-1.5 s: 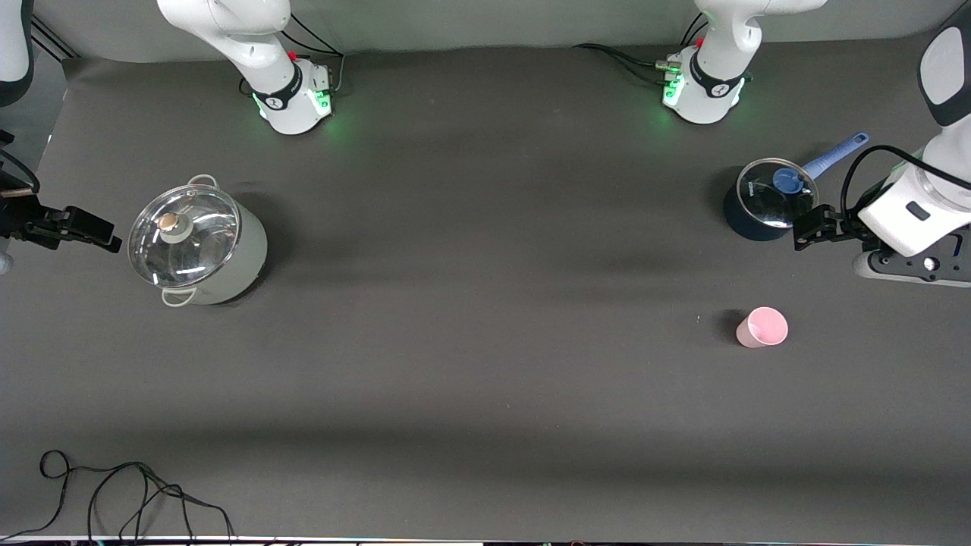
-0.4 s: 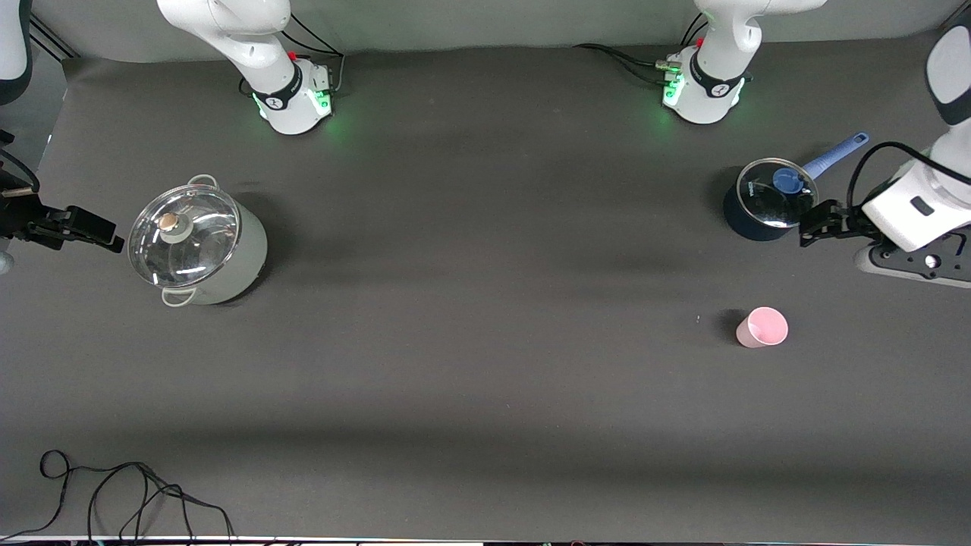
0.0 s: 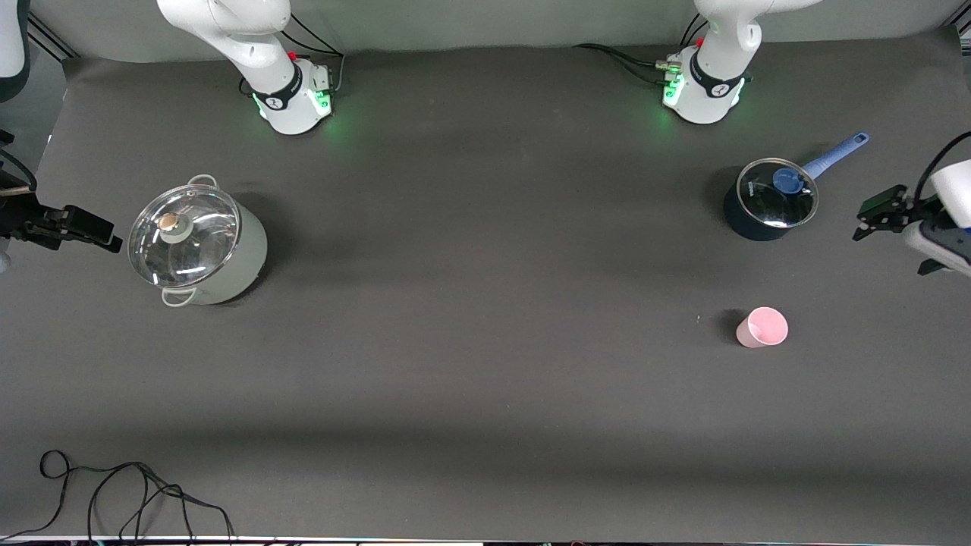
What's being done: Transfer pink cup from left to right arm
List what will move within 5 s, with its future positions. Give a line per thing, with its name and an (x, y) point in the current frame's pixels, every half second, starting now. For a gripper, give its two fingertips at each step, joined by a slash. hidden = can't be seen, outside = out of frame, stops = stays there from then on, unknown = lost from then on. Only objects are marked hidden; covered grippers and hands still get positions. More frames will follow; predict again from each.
pink cup: (762, 328) (762, 328) (762, 328) (762, 328) (762, 328) (762, 328) (762, 328) (759, 328) (733, 331) (655, 343) (549, 366)
robot's left gripper: (858, 237)/(918, 268) (895, 234)/(939, 281) (899, 270)/(930, 320) (863, 298)/(883, 344) (808, 305)/(822, 346) (781, 304)/(795, 343) (757, 308)/(769, 347) (740, 314)/(750, 351) (728, 316)/(735, 346) (621, 334)/(626, 366) (523, 358)/(532, 392)

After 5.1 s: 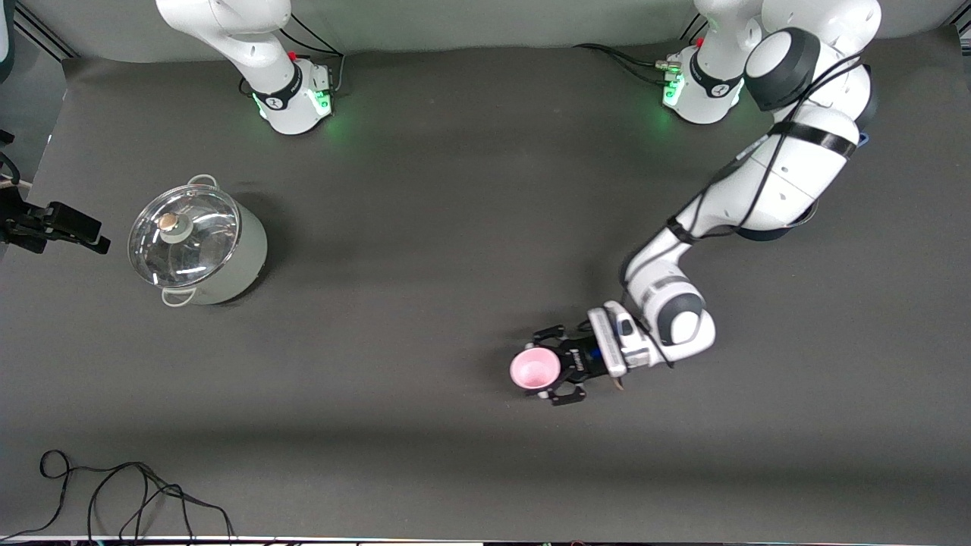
pink cup: (536, 369) (479, 348) (422, 327) (401, 318) (398, 314) (396, 311) (393, 309) (390, 307) (387, 305) (386, 303) (391, 311)
robot's left gripper: (514, 360)/(523, 394) (448, 347)/(461, 382) (393, 323)/(410, 357) (376, 307)/(397, 341) (375, 307)/(397, 340) (376, 308)/(397, 341) (376, 308)/(397, 341) (369, 304)/(391, 337) (368, 302)/(389, 336) (366, 299)/(386, 333) (373, 305)/(400, 349)
robot's right gripper: (46, 248)/(105, 248) (45, 244)/(103, 248) (74, 225)/(117, 249) (143, 198)/(178, 229) (263, 198)/(296, 237) (314, 234)/(345, 277) (343, 273)/(373, 316) (360, 267)/(390, 308) (377, 278)/(385, 289) (378, 284)/(379, 285) (378, 292)/(379, 294)

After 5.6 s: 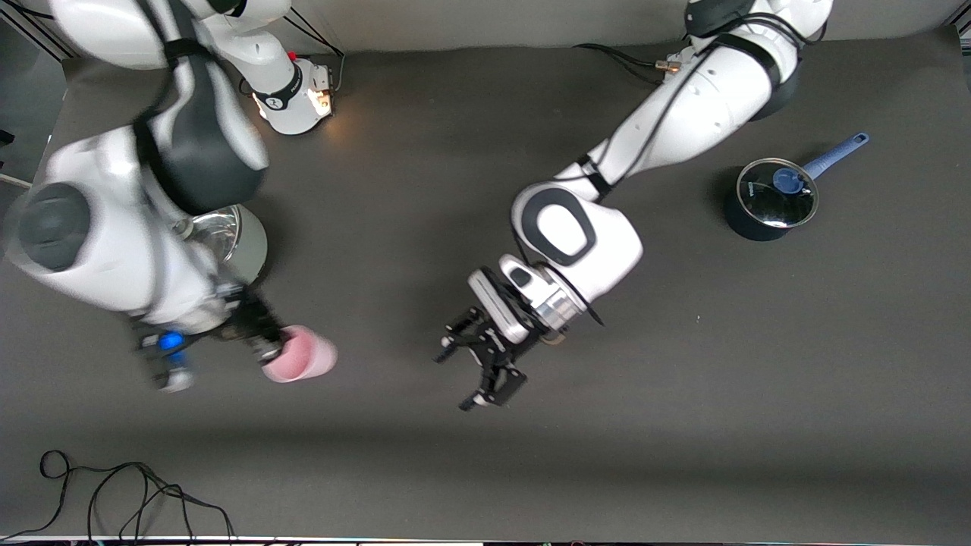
pink cup: (299, 355) (189, 367) (119, 349) (139, 344) (176, 352) (192, 366) stops
robot's left gripper: (433, 363)/(459, 407) (468, 369)/(485, 415) (513, 361)/(522, 407) (619, 295)/(611, 346) (663, 237)/(658, 293) (693, 196)/(704, 255) (713, 196)/(757, 242) (746, 221)/(810, 236) (803, 232)/(874, 239) (803, 229)/(873, 235) (808, 224)/(877, 228)
robot's right gripper: (288, 335)/(289, 337) (160, 356)/(162, 358) (87, 342)/(89, 343) (119, 346)/(121, 346) (159, 353)/(161, 353) (173, 371)/(175, 371) (171, 376)/(182, 375) (152, 373)/(190, 370) (115, 353)/(157, 349) (64, 295)/(111, 291) (64, 255)/(114, 250)

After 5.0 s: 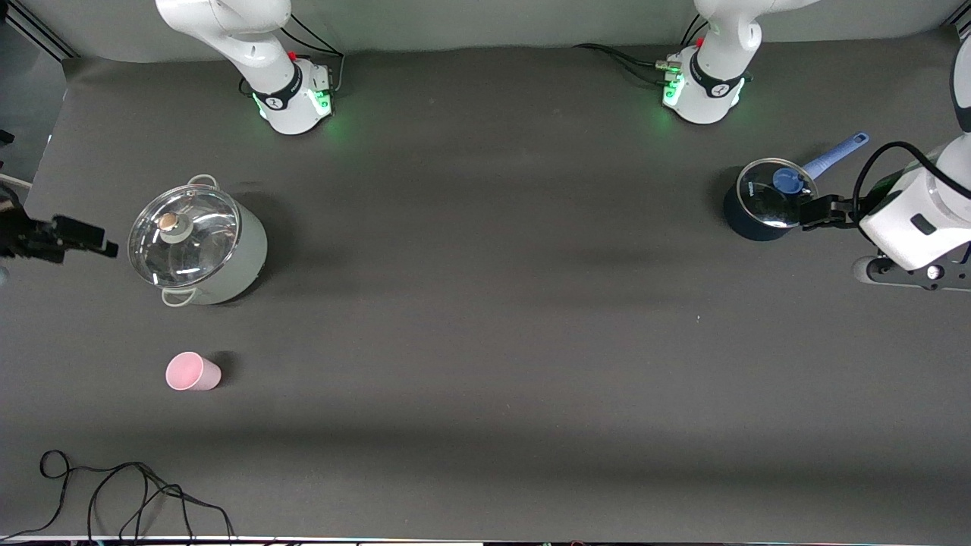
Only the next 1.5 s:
robot's left gripper: (808, 224)/(876, 228) (830, 217)/(898, 214) (825, 220)/(890, 218) (822, 229)/(887, 228)
robot's right gripper: (65, 257)/(114, 252) (65, 234)/(117, 234) (72, 244)/(127, 243) (72, 245)/(128, 245)

